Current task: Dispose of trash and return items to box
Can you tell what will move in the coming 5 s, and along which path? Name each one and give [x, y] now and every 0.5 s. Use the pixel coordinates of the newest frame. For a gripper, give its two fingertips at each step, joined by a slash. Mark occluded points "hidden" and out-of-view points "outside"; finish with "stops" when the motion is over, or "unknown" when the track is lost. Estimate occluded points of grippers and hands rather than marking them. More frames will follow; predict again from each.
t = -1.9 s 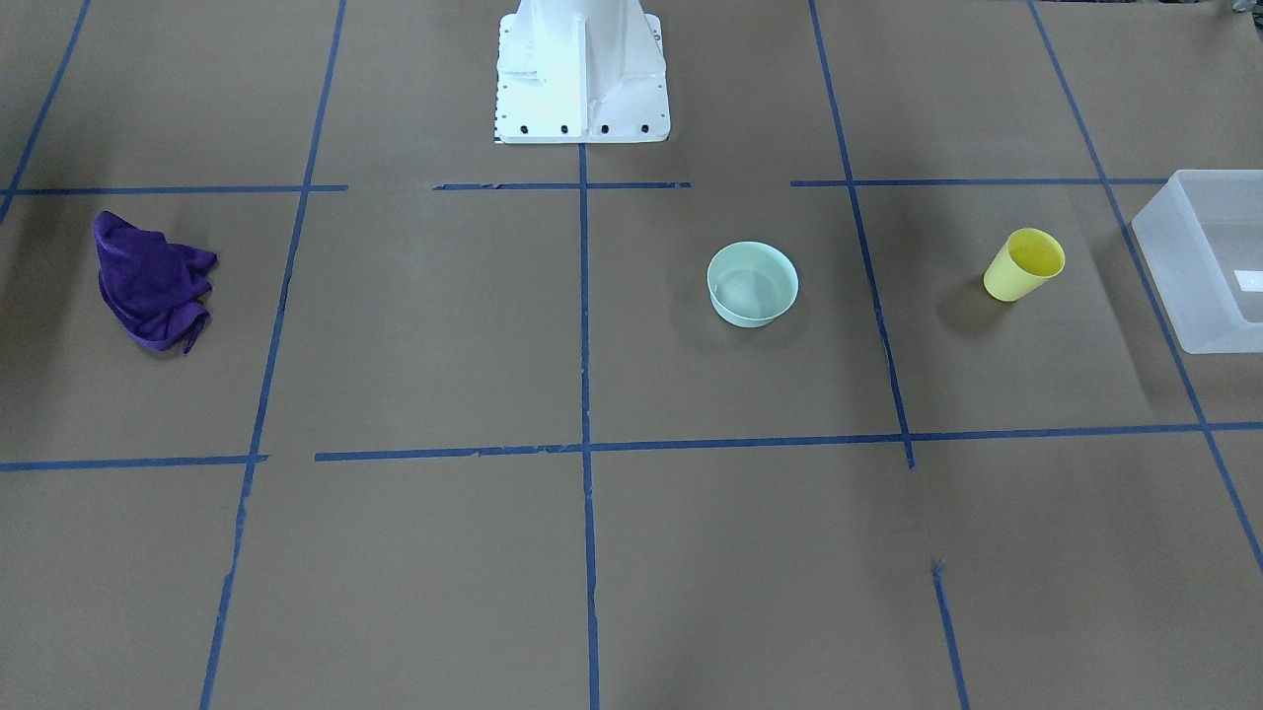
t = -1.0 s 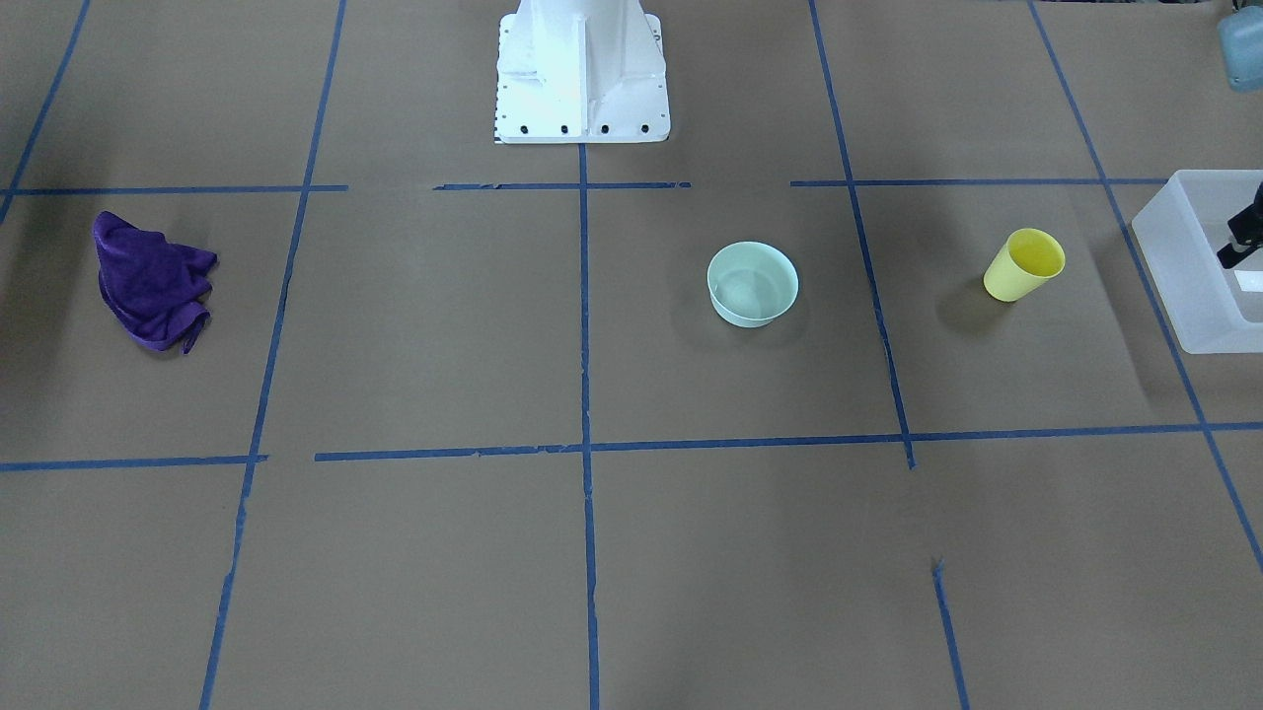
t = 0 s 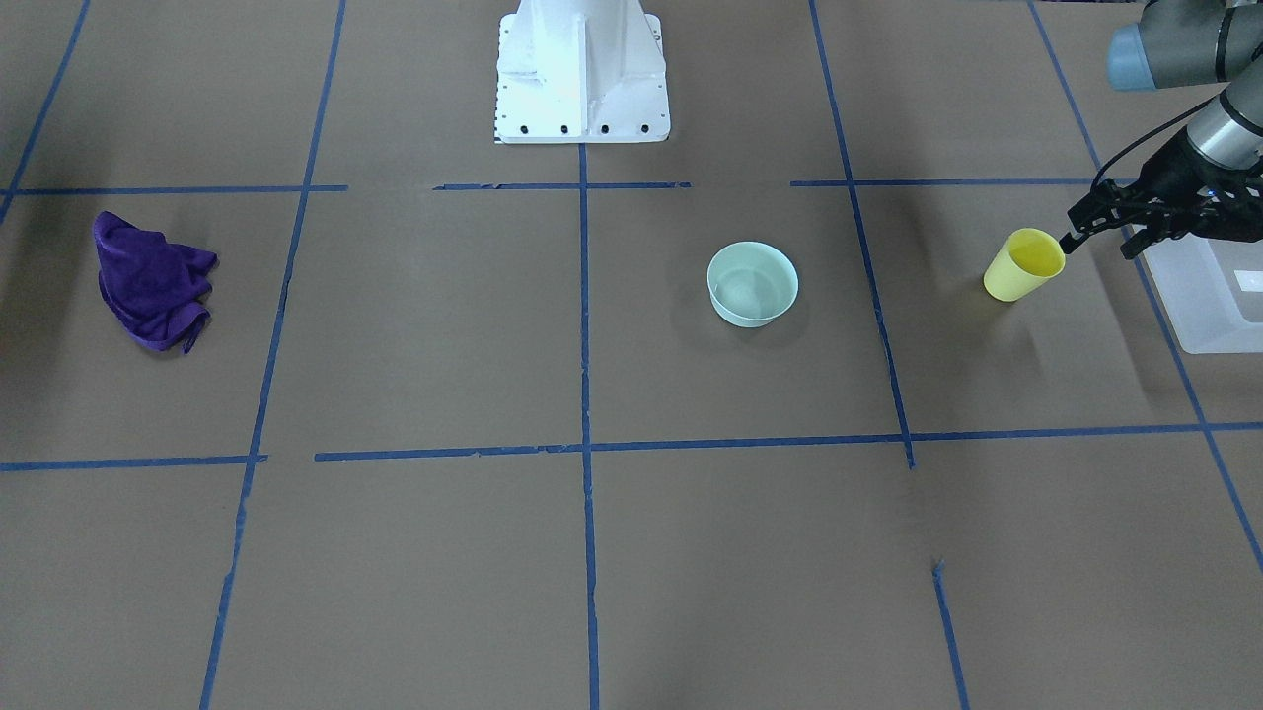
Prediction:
robot's left gripper: [1122, 255]/[1065, 249] [1097, 262]/[1040, 256] [1075, 268]/[1028, 263] [1048, 275]/[1033, 273] [1056, 261]/[1054, 261] [1156, 263]/[1154, 263] outside outside outside outside outside
robot's right gripper: outside outside outside outside outside outside outside [29, 264]/outside [116, 259]/[47, 267] [168, 245]/[100, 255] [162, 244]/[111, 251]

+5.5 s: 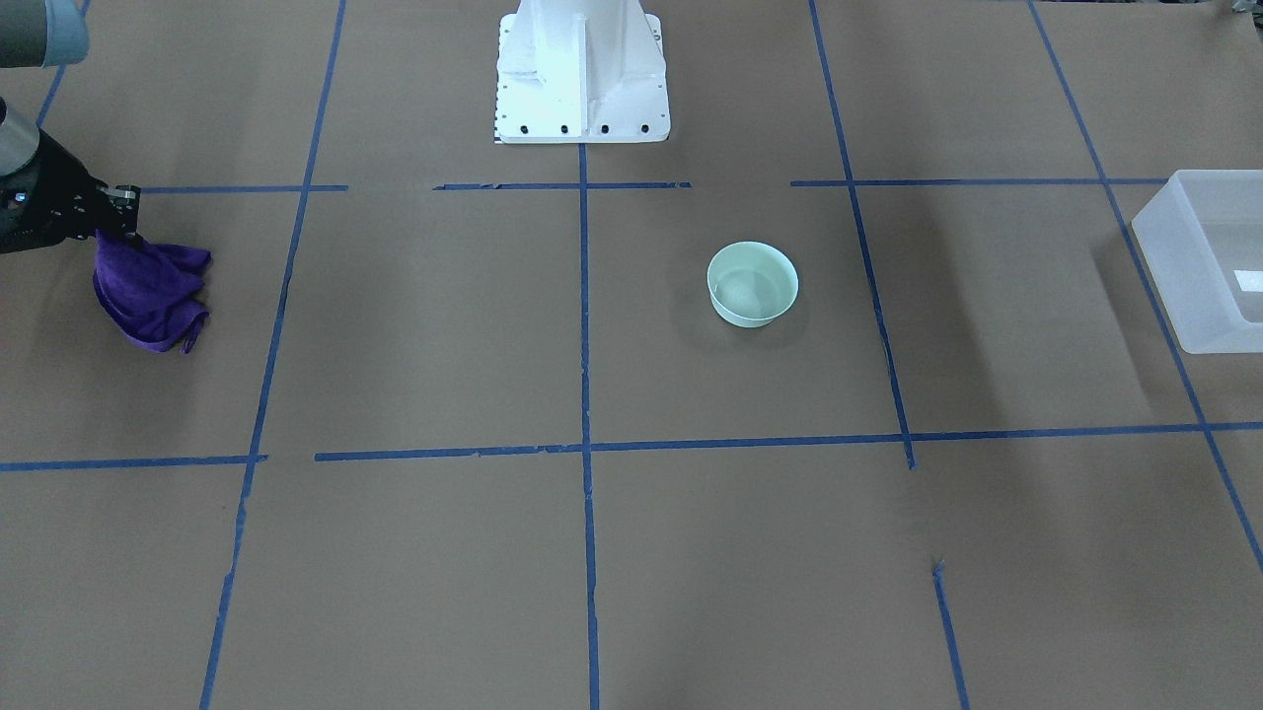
purple cloth: [148, 288] [104, 278] [63, 269] [31, 260] [4, 252] hidden hidden hidden hidden hidden hidden
robot's left gripper: outside outside outside outside outside/[1261, 263] outside outside outside/[1219, 284] [1129, 303]/[1063, 297] [1037, 312]/[974, 310] [959, 314]/[900, 316]
robot's right gripper: [140, 247]/[136, 248] [89, 235]/[85, 235] [14, 209]/[9, 209] outside outside outside outside outside outside outside outside

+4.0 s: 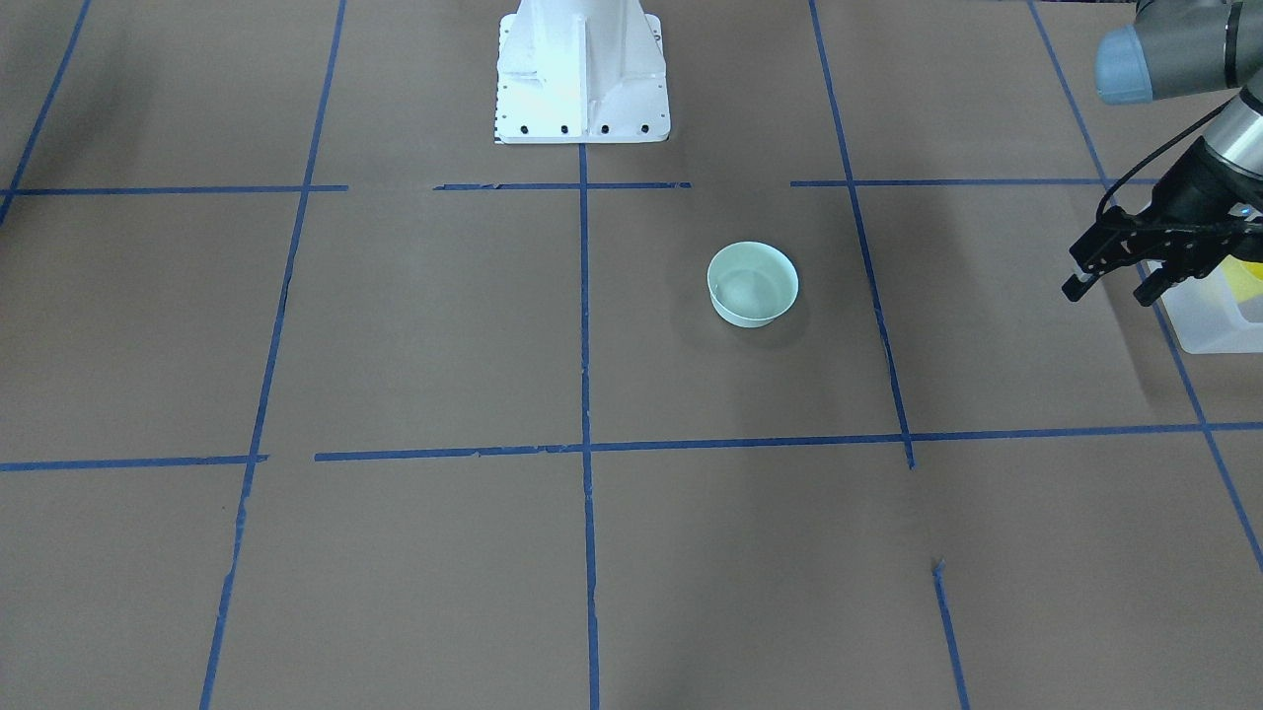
pale green bowl: [752, 284] [752, 284] [752, 284] [752, 284] [752, 284] [751, 284] [738, 288] [774, 283] [819, 279] [969, 297] [1119, 315]
robot's left gripper: [1136, 302]/[1069, 297] [1043, 311]/[981, 309] [964, 314]/[905, 316] [887, 300]/[830, 304] [840, 290]/[784, 294] [817, 282]/[763, 286] [775, 284]/[764, 285] [783, 269]/[781, 270] [857, 280]/[855, 280] [978, 301]/[975, 301] [1148, 329]/[1145, 329]

